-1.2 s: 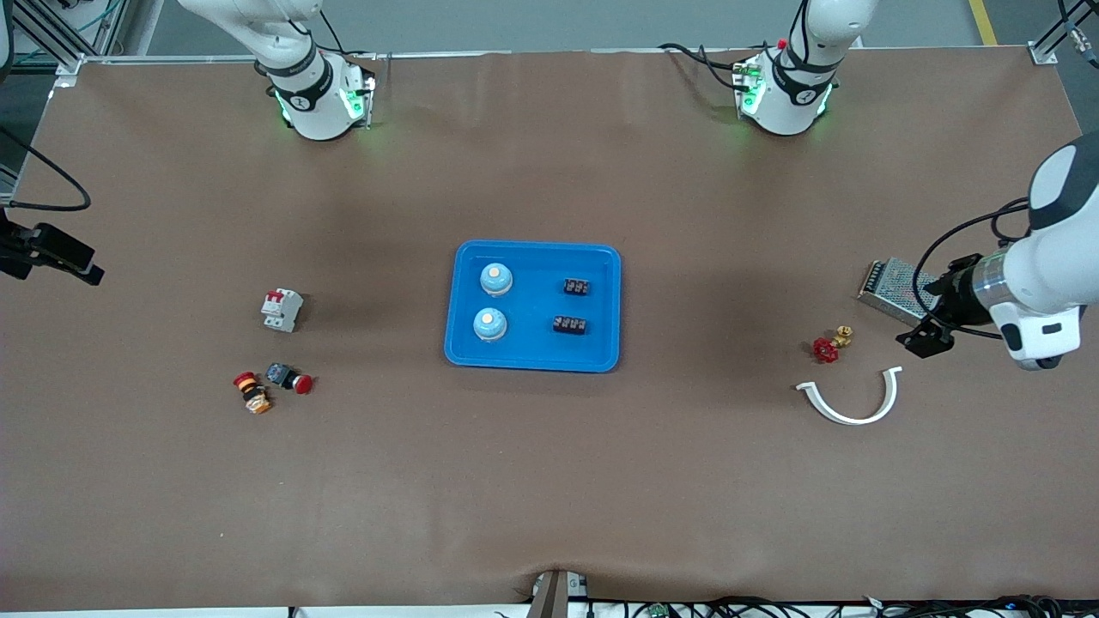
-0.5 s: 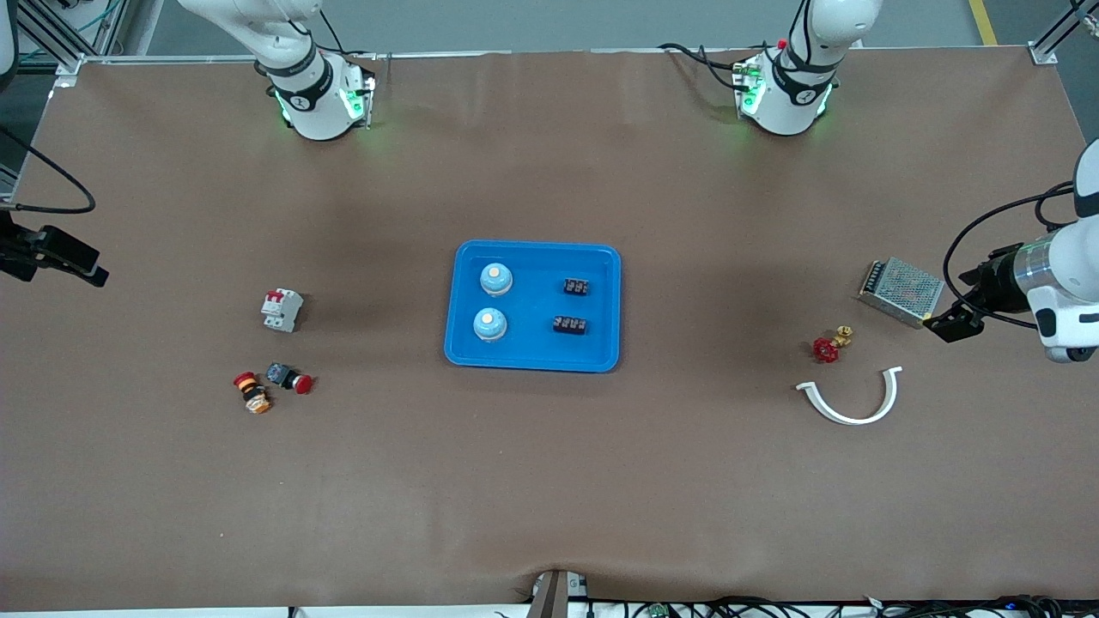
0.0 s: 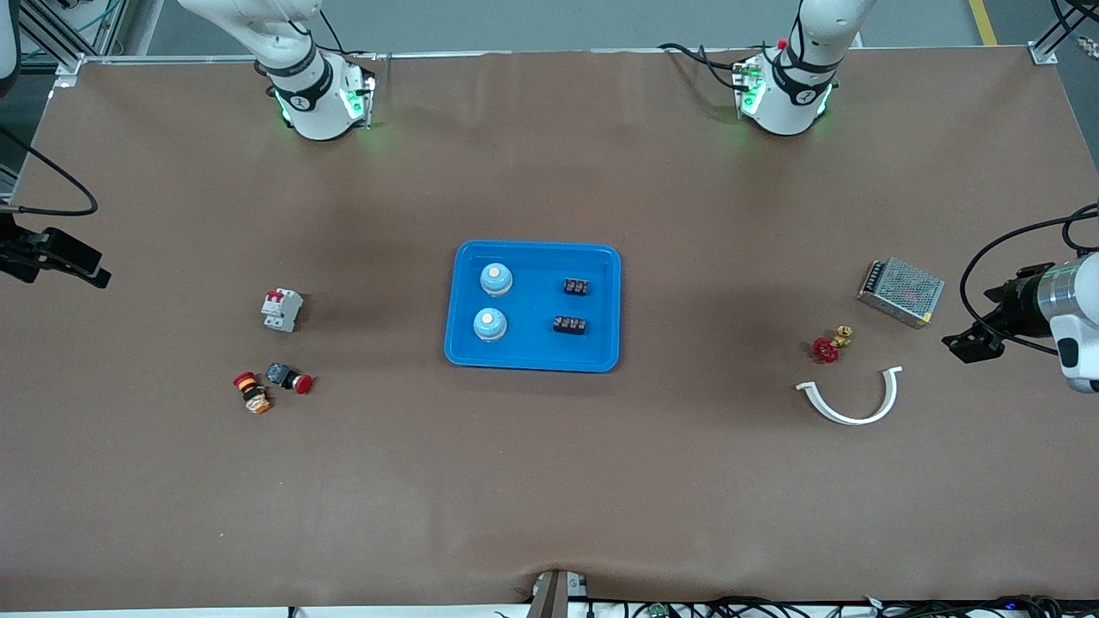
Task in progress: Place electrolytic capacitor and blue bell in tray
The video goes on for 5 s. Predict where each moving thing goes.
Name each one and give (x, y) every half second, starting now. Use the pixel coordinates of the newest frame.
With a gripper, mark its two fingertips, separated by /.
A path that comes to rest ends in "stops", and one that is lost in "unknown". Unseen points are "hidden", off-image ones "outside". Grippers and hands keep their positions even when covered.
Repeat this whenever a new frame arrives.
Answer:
robot's left gripper: (951, 342)/(989, 298) (960, 345)/(1003, 303) (1005, 323)/(1052, 281) (974, 329)/(1021, 290) (909, 352)/(960, 318) (916, 326)/(979, 305) (930, 287)/(1002, 281) (929, 273)/(1003, 271) (940, 274)/(1013, 271) (961, 285)/(1035, 279) (967, 286)/(1041, 280)
robot's right gripper: (39, 277)/(105, 282) (39, 277)/(105, 282) (38, 277)/(104, 281) (33, 276)/(99, 282) (34, 278)/(101, 283) (44, 281)/(113, 284) (60, 290)/(126, 292) stops

